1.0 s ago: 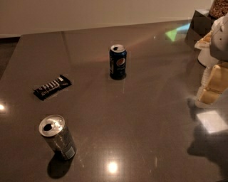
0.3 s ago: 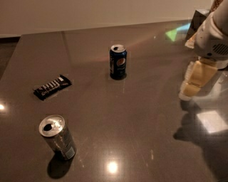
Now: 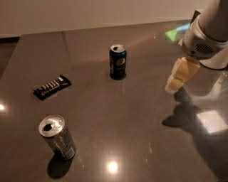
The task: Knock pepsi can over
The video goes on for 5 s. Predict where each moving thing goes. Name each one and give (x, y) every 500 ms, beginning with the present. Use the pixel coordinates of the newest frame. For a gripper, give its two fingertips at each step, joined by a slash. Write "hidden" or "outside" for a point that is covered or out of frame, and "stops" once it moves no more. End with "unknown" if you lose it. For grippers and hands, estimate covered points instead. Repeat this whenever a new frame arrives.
blue pepsi can: (118, 62) (118, 62) (118, 62) (118, 62) (118, 62) (118, 62) (118, 60) (119, 57) (121, 51) (123, 56) (124, 61)
robot gripper: (170, 90)/(179, 43) (147, 80)/(165, 42) (131, 73)/(151, 42) (121, 69)/(142, 41) (114, 67)/(135, 40) (111, 66)/(129, 43) (111, 63)/(122, 48) (112, 60)/(119, 49) (115, 57)/(121, 45) (119, 63)/(124, 51) (120, 69)/(125, 56)

